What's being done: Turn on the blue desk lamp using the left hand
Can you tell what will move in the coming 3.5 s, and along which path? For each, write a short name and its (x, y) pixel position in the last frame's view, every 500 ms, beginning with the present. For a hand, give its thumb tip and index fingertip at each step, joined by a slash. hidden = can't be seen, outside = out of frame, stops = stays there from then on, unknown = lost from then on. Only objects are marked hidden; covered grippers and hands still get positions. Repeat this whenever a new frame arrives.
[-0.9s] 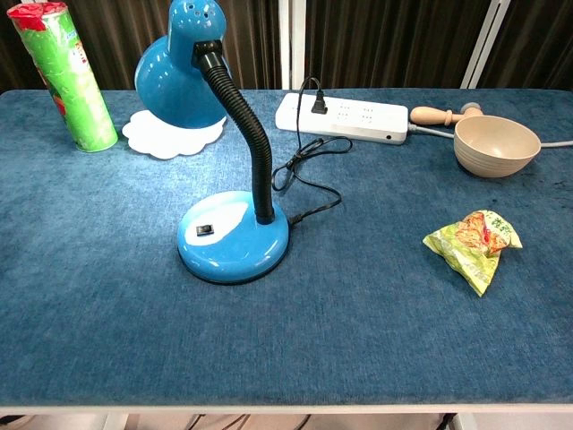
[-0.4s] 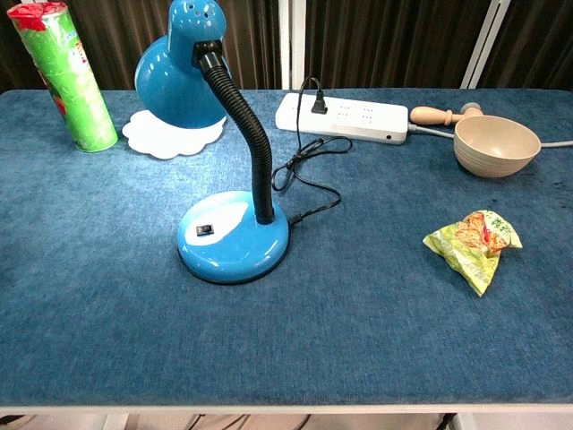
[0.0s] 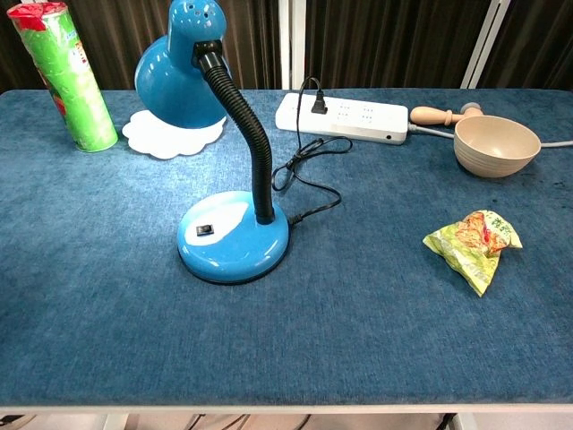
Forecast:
five-fingered robot hand: outside (46, 211)/(98, 144) (113, 247)/(162, 190) (150, 266)/(196, 217) (158, 271)/(202, 228) (161, 271)/(206, 230) (166, 271)/(210, 231) (169, 268)/(212, 225)

